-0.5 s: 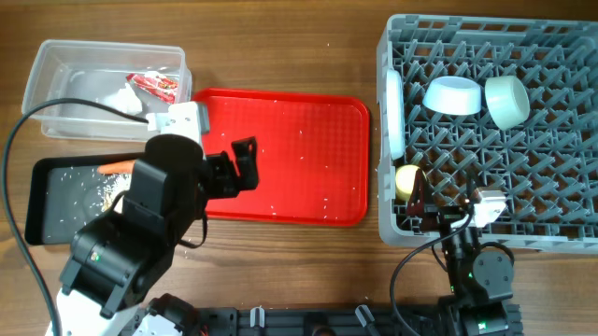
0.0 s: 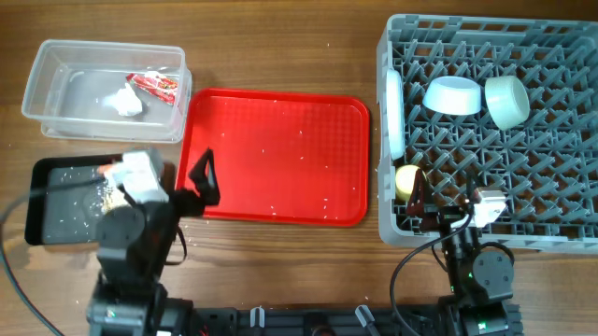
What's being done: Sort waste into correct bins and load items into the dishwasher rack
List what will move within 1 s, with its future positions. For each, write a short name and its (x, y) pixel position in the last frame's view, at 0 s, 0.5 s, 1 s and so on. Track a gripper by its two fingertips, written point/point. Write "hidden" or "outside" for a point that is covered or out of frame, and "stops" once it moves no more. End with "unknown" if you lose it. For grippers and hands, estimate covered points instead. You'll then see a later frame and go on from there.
robot's left gripper: (160, 156)/(210, 152) (177, 178)/(227, 191) (178, 177)/(228, 191)

